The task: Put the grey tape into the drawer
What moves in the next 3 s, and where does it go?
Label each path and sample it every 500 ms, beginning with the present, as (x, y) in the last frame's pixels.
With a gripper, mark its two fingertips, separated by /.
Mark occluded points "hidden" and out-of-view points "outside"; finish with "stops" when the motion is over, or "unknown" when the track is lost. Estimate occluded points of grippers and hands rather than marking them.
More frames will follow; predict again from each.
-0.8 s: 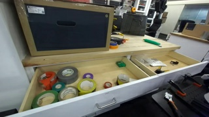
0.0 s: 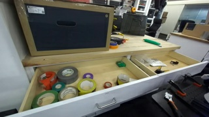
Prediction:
gripper: (155, 16)/(155, 16) (151, 31)/(149, 31) (145, 26)/(142, 22) outside outside outside outside

